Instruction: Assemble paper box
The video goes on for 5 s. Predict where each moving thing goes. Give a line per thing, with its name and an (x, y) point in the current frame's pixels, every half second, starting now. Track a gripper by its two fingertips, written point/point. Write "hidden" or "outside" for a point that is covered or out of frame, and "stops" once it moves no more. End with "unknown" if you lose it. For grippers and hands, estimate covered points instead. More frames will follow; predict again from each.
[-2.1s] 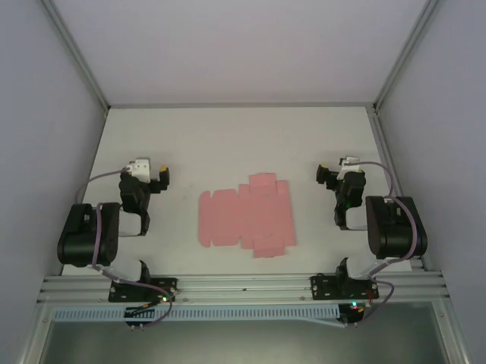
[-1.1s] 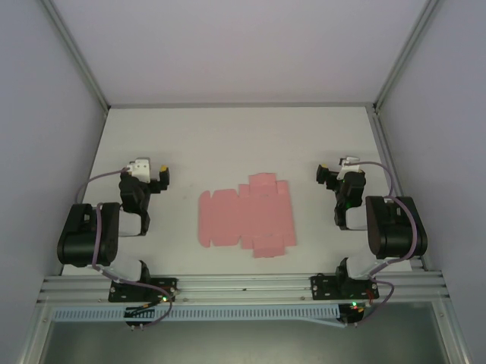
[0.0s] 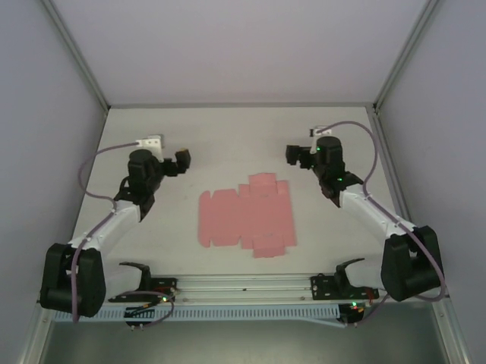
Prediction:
pink paper box: (249, 216) (249, 216) (248, 212) (249, 205) (250, 201) (251, 197) (250, 176) (250, 151) (251, 147) (250, 157) (247, 191)
robot's left gripper: (159, 150)/(184, 149) (187, 181)/(209, 179) (187, 189)/(209, 186) (188, 203)/(209, 198) (205, 203)/(221, 201) (222, 191)/(222, 191) (218, 174)/(218, 174) (210, 159)/(210, 159) (206, 159)/(206, 160) (204, 157)/(205, 158) (159, 165)/(187, 161)
robot's right gripper: (291, 145)/(318, 145) (259, 189)/(279, 190) (260, 191)/(280, 193) (264, 185)/(281, 187) (264, 184)/(282, 186) (264, 184)/(281, 186) (275, 171)/(299, 171) (302, 160)/(318, 161) (298, 159)/(302, 155) (296, 158)/(296, 158) (277, 180)/(277, 180)

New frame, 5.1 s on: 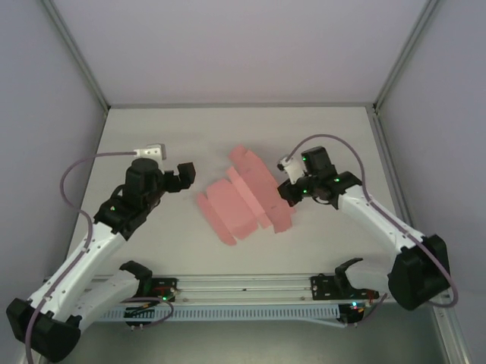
pink paper box: (246, 197) (247, 206) (249, 211) (249, 212) (249, 208) (249, 205) (249, 203) (250, 204) (254, 200) (259, 195) (260, 195)
robot's left gripper: (160, 166)/(188, 163) (179, 160)/(206, 159) (200, 162)/(224, 167) (214, 165)/(237, 174) (204, 164)/(230, 170) (174, 186)/(200, 183) (195, 190)/(219, 193) (208, 184)/(232, 190) (202, 181)/(228, 186) (172, 177)/(199, 174) (169, 173)/(195, 169)
robot's right gripper: (277, 188)/(277, 188) (271, 180)/(271, 180) (268, 178)/(268, 178) (268, 180)/(268, 180) (270, 178)/(270, 178) (274, 177)/(275, 177) (273, 177)/(273, 177) (271, 178)/(271, 178) (273, 177)/(273, 177) (272, 172)/(272, 172) (268, 178)/(268, 178)

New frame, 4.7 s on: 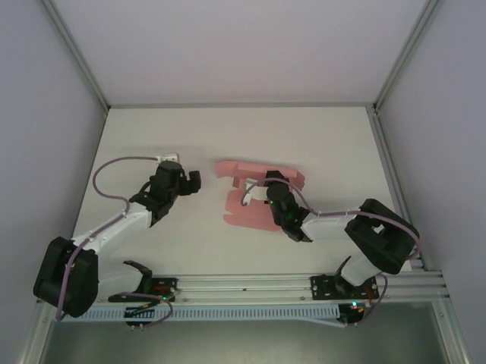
robot's left gripper: (167, 176)/(194, 172) (169, 172)/(195, 167) (187, 154)/(211, 152) (212, 169)/(229, 175) (226, 177)/(238, 185) (227, 183)/(236, 190) (235, 177)/(243, 184) (238, 176)/(242, 178) (239, 172)/(239, 173) (233, 172)/(238, 173) (227, 172)/(237, 175)
robot's right gripper: (269, 170)/(269, 169) (268, 178)/(268, 178) (268, 179)/(268, 179) (268, 177)/(268, 177) (268, 177)/(268, 177) (268, 177)/(268, 177) (267, 178)/(267, 178) (266, 178)/(266, 178) (265, 178)/(265, 178) stops

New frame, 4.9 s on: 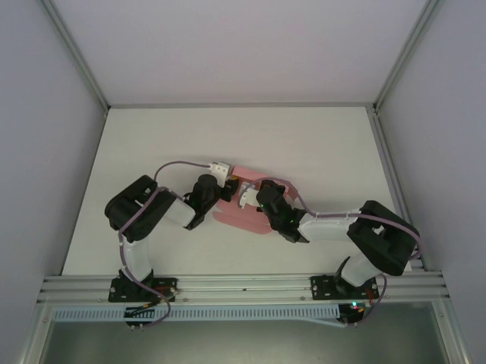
pink paper box: (256, 198) (257, 196) (251, 197) (246, 193) (241, 190) (236, 186) stops
robot's left gripper: (227, 173)/(237, 176) (237, 171)/(237, 171) (230, 170)/(230, 170) (216, 162)/(217, 162) (212, 164)/(212, 164) (214, 165)/(214, 165) stops
robot's right gripper: (263, 181)/(263, 180) (264, 179)/(264, 179) (261, 178)/(262, 176) (267, 166)/(295, 145) (267, 152)/(297, 139) (256, 161)/(281, 147) (256, 156)/(280, 148) (276, 175)/(303, 168) (278, 177)/(304, 173) (269, 171)/(294, 161) (272, 170)/(296, 155)

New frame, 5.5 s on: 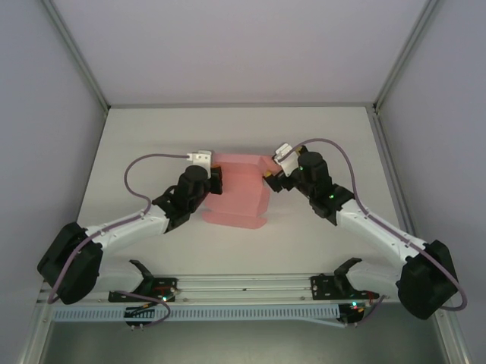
pink paper box: (238, 188) (238, 191) (237, 190) (236, 188) (233, 187) (230, 185) (228, 182) (228, 174) (226, 163) (226, 168) (226, 181)
robot's left gripper: (219, 166)/(219, 166) (220, 168)/(220, 168) (216, 167)/(216, 167) (214, 165)/(214, 165) (215, 166)/(215, 166) (216, 167)/(216, 167) (206, 164)/(206, 164) (203, 156)/(203, 156) (198, 148)/(198, 148) (200, 148)/(200, 148) (208, 159)/(208, 159)
robot's right gripper: (267, 169)/(290, 150) (256, 176)/(275, 154) (270, 179)/(294, 157) (286, 167)/(306, 156) (268, 173)/(278, 160) (254, 178)/(263, 166) (252, 167)/(272, 159) (251, 174)/(256, 172) (256, 165)/(257, 165) (262, 158)/(269, 156) (267, 168)/(276, 160)

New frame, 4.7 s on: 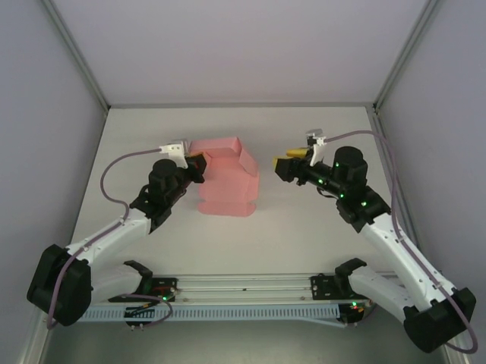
pink paper box: (226, 174) (226, 186) (229, 182) (233, 179) (238, 175) (241, 175) (237, 176) (230, 182) (226, 195) (216, 201) (217, 199)
robot's left gripper: (203, 153)/(203, 153) (210, 162)/(210, 162) (210, 161)/(210, 161) (214, 159)/(214, 159) (214, 162)/(214, 162) (211, 161)/(211, 161) (209, 164)/(209, 164) (203, 166)/(203, 166) (218, 168)/(218, 168) (223, 177)/(223, 177) (231, 176)/(231, 187)
robot's right gripper: (274, 157)/(286, 151) (259, 177)/(266, 168) (246, 176)/(253, 168) (247, 158)/(259, 150) (259, 149)/(260, 148) (261, 144)/(262, 144) (255, 149)/(260, 147) (244, 158)/(268, 144) (279, 158)/(305, 158) (292, 175)/(320, 175) (295, 177)/(322, 176)

